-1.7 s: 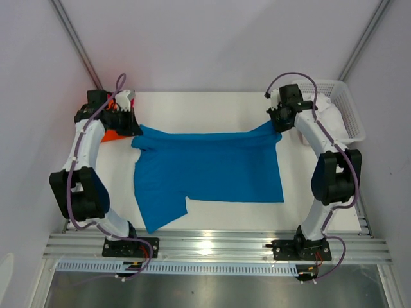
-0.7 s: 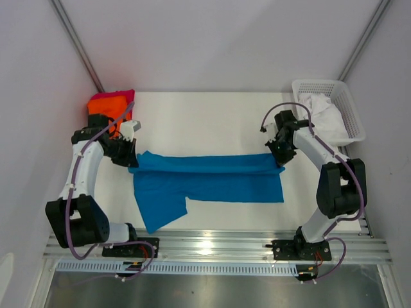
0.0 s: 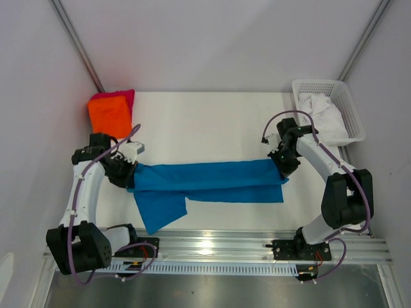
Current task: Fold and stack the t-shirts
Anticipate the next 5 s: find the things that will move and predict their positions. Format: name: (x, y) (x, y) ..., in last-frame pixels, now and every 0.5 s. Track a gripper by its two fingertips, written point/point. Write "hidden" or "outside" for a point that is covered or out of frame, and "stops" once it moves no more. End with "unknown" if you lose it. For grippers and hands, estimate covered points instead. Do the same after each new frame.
blue t-shirt: (198, 188) (201, 190) (204, 192) (204, 192) (204, 192) (204, 192) (204, 192) (204, 192) (206, 190) (212, 182) (219, 176)
robot's left gripper: (133, 187)/(133, 187) (132, 196)/(132, 196) (113, 190)/(131, 202) (131, 155)/(148, 169) (160, 139)/(174, 155) (154, 140)/(168, 156) (153, 139)/(168, 158) (158, 156)/(168, 175) (155, 148)/(164, 168) (158, 139)/(167, 157) (158, 149)/(166, 168)
robot's right gripper: (283, 178)/(283, 178) (284, 191)/(284, 191) (284, 200)/(296, 192) (272, 173)/(284, 163) (250, 159)/(259, 146) (254, 160)/(263, 148) (249, 163)/(257, 150) (245, 170)/(252, 155) (251, 171)/(258, 157) (254, 155)/(263, 142) (259, 147)/(270, 135)

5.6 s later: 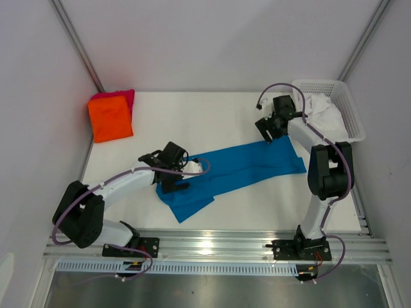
blue t-shirt: (221, 173) (220, 171) (220, 171) (220, 171) (217, 164) (209, 152) (203, 146) (201, 147) (198, 150) (200, 152) (198, 154)
robot's left gripper: (165, 165)/(170, 186) (166, 145)/(172, 165) (155, 132)/(162, 149) (167, 136)/(175, 154) (175, 141)/(177, 161) (162, 117)/(165, 135) (159, 108)/(163, 126) (160, 95)/(165, 113) (163, 92)/(169, 109) (155, 109)/(159, 128) (166, 105)/(167, 123)
robot's right gripper: (266, 140)/(280, 131) (266, 138)/(281, 129) (267, 137)/(282, 128) (267, 138)/(281, 130) (265, 139)/(279, 130) (265, 139)/(279, 130) (263, 158)/(274, 145) (247, 169)/(252, 153) (238, 184)/(242, 167) (255, 152)/(263, 137) (245, 168)/(250, 152)

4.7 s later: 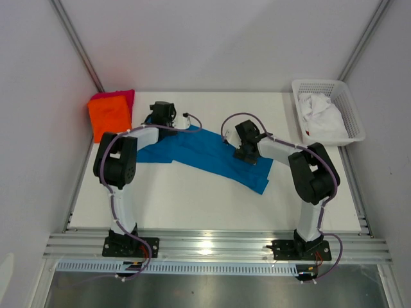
blue t-shirt: (200, 152) (197, 155) (196, 161) (196, 161) (199, 164) (204, 167) (204, 163) (203, 157) (202, 153) stops
robot's left gripper: (156, 109)/(158, 127) (172, 101)/(173, 118) (182, 100)/(184, 118) (154, 113)/(162, 128) (170, 124)/(172, 136) (178, 115)/(180, 129) (190, 104)/(191, 118) (205, 102)/(206, 118) (203, 96)/(211, 111) (153, 109)/(170, 120) (147, 125)/(165, 138)
robot's right gripper: (254, 159)/(260, 143) (241, 176)/(245, 159) (235, 187)/(239, 169) (235, 186)/(239, 169) (235, 186)/(239, 168) (228, 192)/(231, 173) (215, 196)/(217, 178) (211, 198)/(213, 180) (210, 194)/(213, 176) (216, 182)/(220, 163) (220, 226)/(214, 204)

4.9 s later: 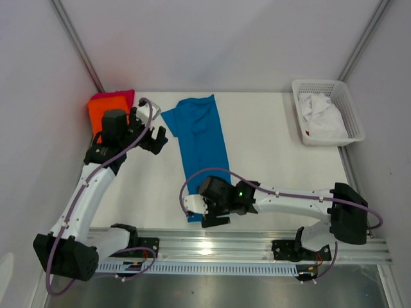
blue t-shirt: (202, 153) (202, 153) (203, 152) (202, 144) (199, 132) (199, 130) (198, 128) stops
robot's right gripper: (216, 216)/(213, 194) (225, 222)/(219, 202) (213, 199)/(213, 194) (212, 180)/(212, 180) (209, 150)/(209, 150) (205, 137)/(205, 137) (206, 130)/(206, 130) (203, 130)/(206, 116) (203, 113)/(207, 99) (212, 133)/(215, 117) (212, 196)/(209, 176)

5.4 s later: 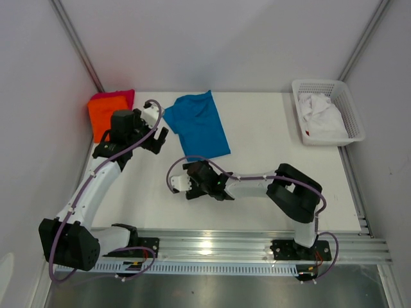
blue t-shirt: (198, 126) (198, 123) (198, 124) (193, 182) (188, 195) (185, 188) (183, 191) (182, 200) (179, 217) stops
robot's right gripper: (200, 184)/(198, 165) (201, 153)/(202, 136) (204, 159)/(204, 159) (196, 213)/(196, 213) (184, 181)/(184, 181) (189, 170)/(189, 170) (179, 178)/(179, 178) (181, 220)/(181, 220) (176, 235)/(176, 235) (184, 226)/(184, 226) (184, 209)/(184, 209)

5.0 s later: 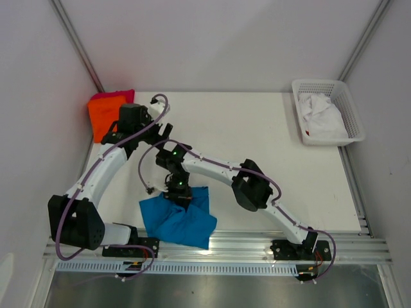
blue t-shirt: (179, 218) (179, 216) (178, 216) (177, 215) (176, 216) (176, 214) (184, 200) (190, 185) (193, 174) (204, 160) (205, 160)
robot's left gripper: (152, 127)/(169, 139) (152, 127)/(169, 139) (120, 120)/(142, 124) (80, 122)/(101, 115) (84, 122)/(105, 116) (87, 125)/(107, 119) (89, 125)/(109, 120) (92, 125)/(112, 120) (95, 124)/(115, 120) stops
robot's right gripper: (185, 211)/(185, 211) (184, 205)/(184, 205) (178, 207)/(178, 207) (174, 205)/(174, 205) (165, 212)/(165, 212) (167, 209)/(167, 209) (174, 195)/(174, 195) (182, 174)/(182, 174) (187, 158)/(187, 158) (206, 143)/(206, 143) (212, 147)/(212, 147)

